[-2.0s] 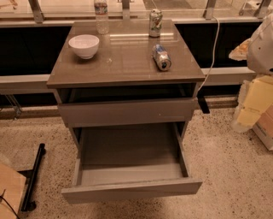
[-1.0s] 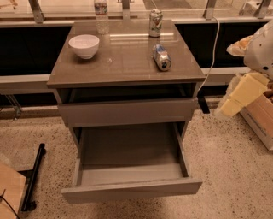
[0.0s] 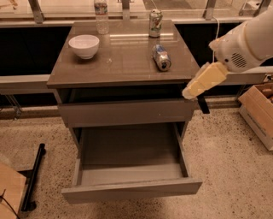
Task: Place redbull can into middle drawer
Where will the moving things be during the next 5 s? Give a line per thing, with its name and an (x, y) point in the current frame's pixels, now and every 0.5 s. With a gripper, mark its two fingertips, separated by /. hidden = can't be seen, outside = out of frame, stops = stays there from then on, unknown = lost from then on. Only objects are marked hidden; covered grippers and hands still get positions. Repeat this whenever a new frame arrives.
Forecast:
blue and silver Red Bull can: (162, 57) (162, 57) (162, 57) (162, 57) (162, 57) (162, 57) (162, 57) (160, 55) (155, 48) (149, 40) (139, 42)
robot gripper with yellow fingers: (186, 95)/(186, 89) (166, 86)/(167, 80) (152, 76)/(153, 70) (150, 72)/(151, 66) (147, 67)/(149, 62) (147, 64)/(149, 58) (148, 63)/(151, 56) (153, 62)/(156, 53) (151, 56)/(155, 46) (146, 49)/(151, 37) (136, 52)/(142, 39)

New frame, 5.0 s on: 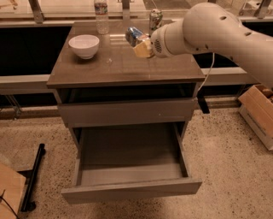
blue and silver Red Bull can: (139, 42) (128, 66) (113, 98) (116, 122) (127, 130) (134, 135) (134, 136) (134, 142) (135, 152) (137, 156) (139, 159)
robot gripper with yellow fingers: (136, 52)/(142, 39) (125, 77)/(132, 63) (111, 111)/(119, 95) (113, 134)/(121, 120) (123, 140)/(130, 128) (132, 143)/(137, 132) (131, 144)/(136, 134) (132, 150)/(137, 141) (134, 158)/(138, 151) (137, 162)/(140, 154) (139, 166)/(142, 158)

